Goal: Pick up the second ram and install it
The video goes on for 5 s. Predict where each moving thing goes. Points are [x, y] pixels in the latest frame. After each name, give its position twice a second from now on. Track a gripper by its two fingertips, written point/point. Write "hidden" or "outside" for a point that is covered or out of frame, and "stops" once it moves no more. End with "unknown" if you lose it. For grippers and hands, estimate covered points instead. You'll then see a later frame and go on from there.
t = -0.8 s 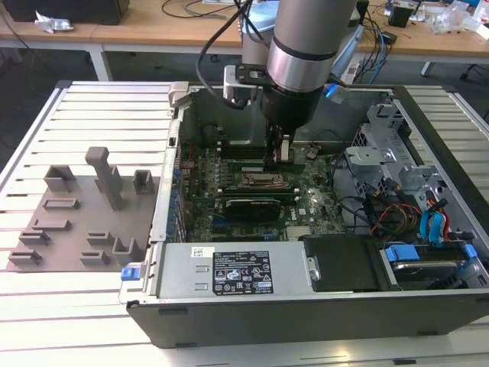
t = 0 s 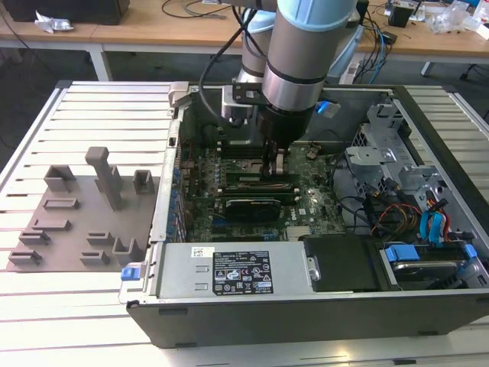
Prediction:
green RAM stick: [263, 179] [260, 182] [259, 184] [258, 186] stops
gripper: [265, 176]/[265, 178] [263, 180]/[263, 182] [262, 184]/[262, 185] [262, 185]/[262, 187] [263, 186]/[263, 187] [263, 186]/[263, 187] [263, 187]/[263, 188] [263, 187]/[263, 188] [263, 188]/[263, 189] [263, 188]/[263, 190] [263, 175]/[264, 179]

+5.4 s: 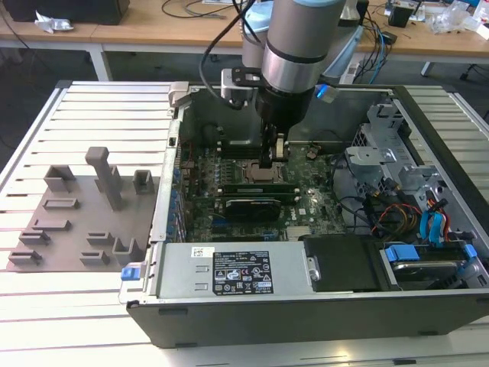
gripper: [265, 165]/[265, 165] [265, 165]/[265, 165] [283, 170]/[283, 170] [287, 177]/[287, 177] [288, 183]/[288, 183] [282, 181]/[282, 181] [256, 182]/[256, 182] [239, 183]/[239, 183] [240, 183]/[240, 183] [256, 182]/[256, 182] [261, 174]/[261, 175]

